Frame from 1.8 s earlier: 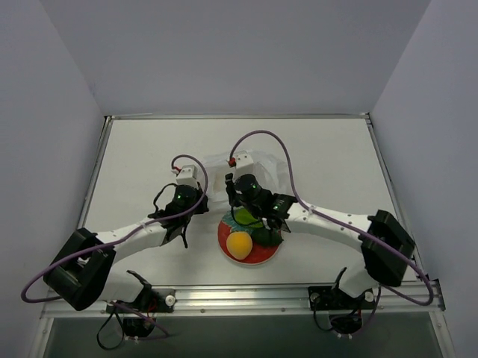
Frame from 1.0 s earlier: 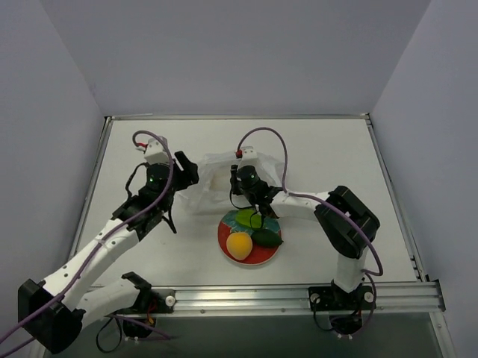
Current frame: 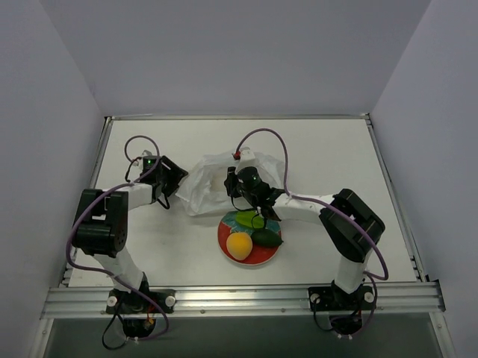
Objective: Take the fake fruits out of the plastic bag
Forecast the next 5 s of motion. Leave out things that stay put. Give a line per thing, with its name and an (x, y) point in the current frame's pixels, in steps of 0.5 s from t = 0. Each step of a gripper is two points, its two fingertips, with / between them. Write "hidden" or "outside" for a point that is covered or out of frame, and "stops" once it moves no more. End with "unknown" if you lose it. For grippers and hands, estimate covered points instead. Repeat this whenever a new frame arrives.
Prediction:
translucent white plastic bag: (231, 181) (231, 181) (233, 181) (235, 180) (238, 180) (251, 178) (250, 178) (249, 178) (253, 177) (259, 172) (259, 169)
robot's left gripper: (180, 183)/(187, 172) (187, 166)/(187, 166) (171, 182)/(177, 174) (176, 203)/(185, 189) (186, 189)/(186, 189) (193, 166)/(193, 166) (195, 182)/(195, 182) (184, 181)/(195, 171) (192, 195)/(211, 191) (203, 198)/(223, 197) (208, 188)/(227, 187)
robot's right gripper: (224, 183)/(227, 182) (224, 184)/(226, 183) (226, 187)/(229, 186) (226, 186)/(229, 186) (226, 186)/(229, 186) (226, 187)/(233, 186) (228, 186)/(243, 186) (236, 179)/(249, 177) (237, 177)/(258, 176) (238, 176)/(256, 173) (242, 170)/(248, 169)

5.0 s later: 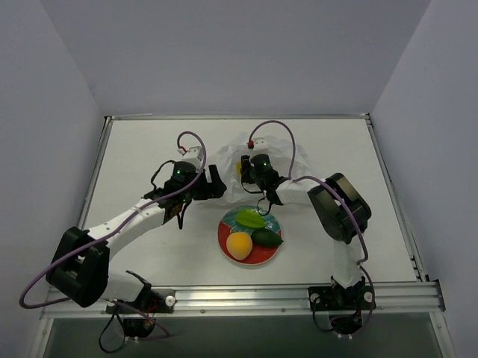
translucent white plastic bag: (259, 169) (257, 166) (255, 162) (256, 165) (257, 165) (257, 166) (257, 166) (256, 166) (254, 167) (252, 172) (249, 175)
yellow fake starfruit: (243, 169) (240, 167) (243, 192) (233, 218) (229, 218) (228, 219) (235, 225) stops
robot's left gripper: (209, 188)/(226, 187) (214, 179)/(214, 179) (212, 171)/(212, 171) (212, 175)/(212, 175) (214, 178)/(214, 178) (215, 177)/(215, 177) (216, 178)/(216, 178) (214, 178)/(214, 178) (202, 180)/(217, 178) (185, 173)/(208, 170) (143, 179)/(171, 179)
robot's right gripper: (242, 170)/(248, 169) (239, 175)/(245, 173) (243, 202)/(250, 199) (237, 226)/(242, 222) (234, 224)/(239, 220) (232, 225)/(237, 220) (230, 228)/(243, 217) (227, 217)/(245, 201) (275, 194)/(298, 183) (312, 193)/(333, 190) (345, 193)/(361, 196)

